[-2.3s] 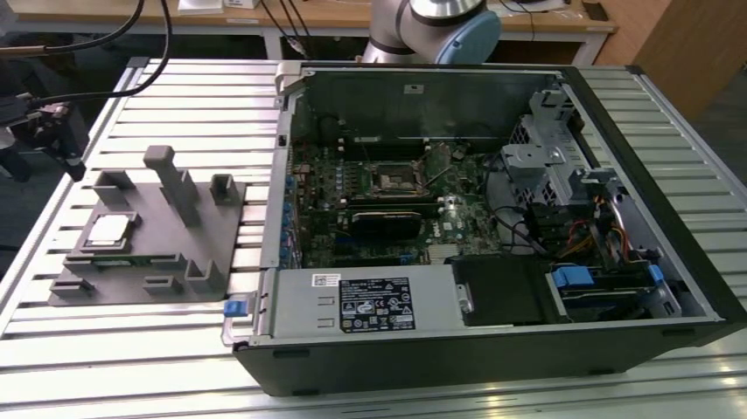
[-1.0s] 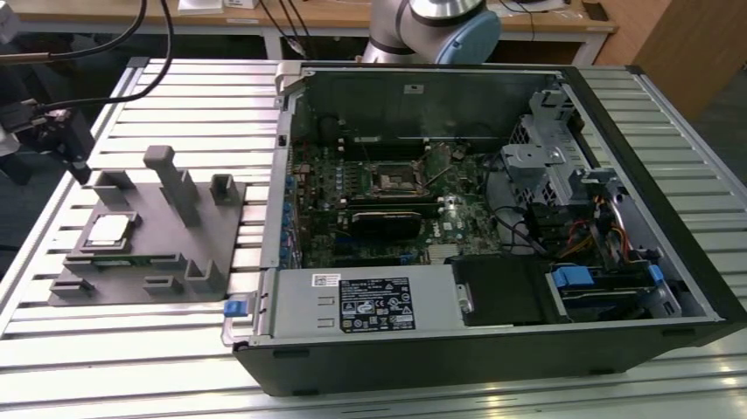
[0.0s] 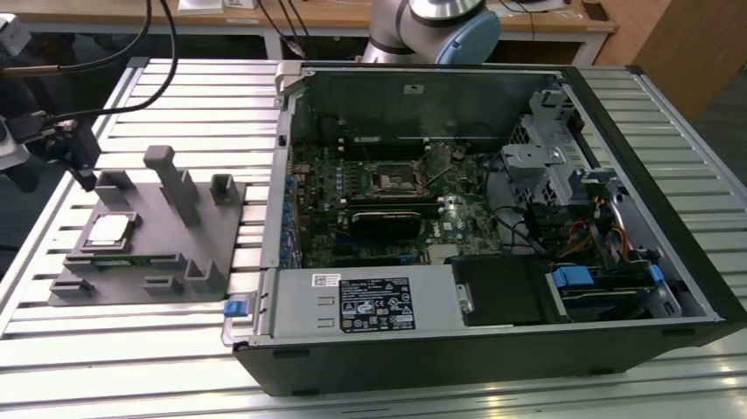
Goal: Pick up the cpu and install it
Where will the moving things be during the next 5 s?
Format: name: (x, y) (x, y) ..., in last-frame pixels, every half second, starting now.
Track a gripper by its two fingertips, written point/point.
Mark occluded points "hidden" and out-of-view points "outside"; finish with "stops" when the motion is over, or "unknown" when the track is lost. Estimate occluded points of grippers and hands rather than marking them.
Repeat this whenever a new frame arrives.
gripper: (104, 195)/(54, 197) (107, 200)/(57, 201) (112, 203)/(63, 205) (117, 208)/(69, 210) (119, 211)/(71, 212) (120, 213)/(73, 214) (121, 214)/(74, 216) (123, 215)/(76, 217) (124, 217)/(77, 218) stops

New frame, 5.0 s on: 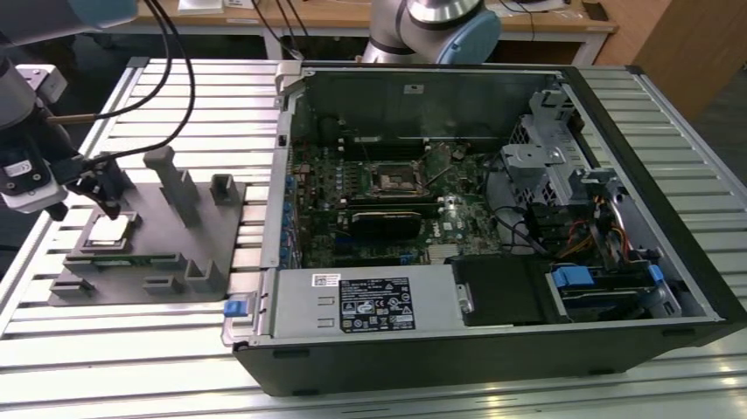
gripper: (127, 220)/(81, 222) (132, 223)/(87, 225) (134, 226)/(90, 227) (136, 228)/(92, 228) (139, 230)/(96, 230) (141, 232)/(98, 232) (142, 233)/(99, 233) (140, 234)/(103, 234) stops

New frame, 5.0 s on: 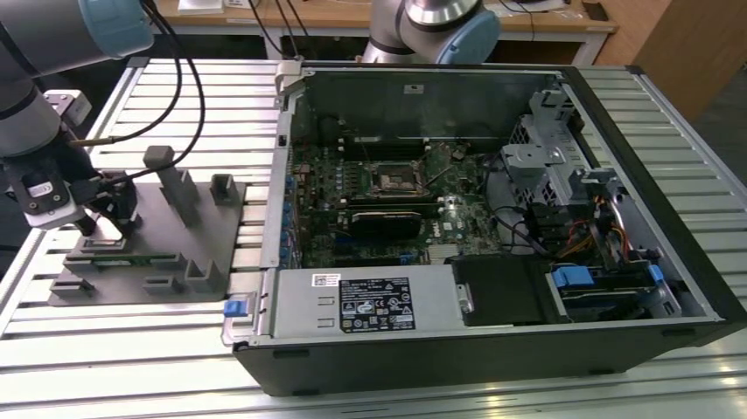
silver square CPU: (110, 229) (110, 229) (108, 228) (106, 226) (103, 223) (102, 221) (100, 220) (99, 218) (97, 216) stops
gripper: (138, 235)/(108, 235) (138, 235)/(108, 235) (137, 234)/(107, 234) (135, 232)/(105, 232) (134, 230)/(103, 230) (132, 228)/(102, 229) (132, 228)/(101, 228) (130, 226)/(99, 226) (128, 224)/(97, 224) stops

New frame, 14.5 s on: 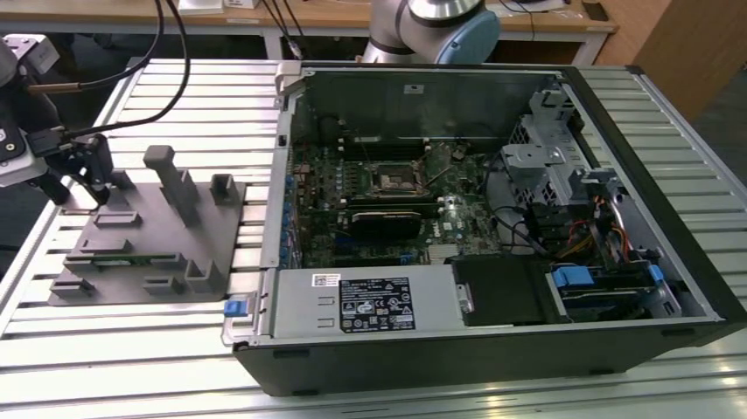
silver square CPU: (81, 198) (80, 196) (79, 194) (78, 193) (77, 191) (75, 189) (73, 186) (70, 182) (68, 179) (65, 176) (63, 173)
gripper: (116, 207)/(83, 207) (115, 206)/(82, 206) (114, 204)/(81, 204) (113, 203)/(80, 203) (112, 201)/(78, 201) (111, 198)/(77, 198) (109, 195)/(74, 195) (106, 192)/(72, 192) (105, 189)/(70, 189) (103, 187)/(68, 187) (101, 184)/(66, 184)

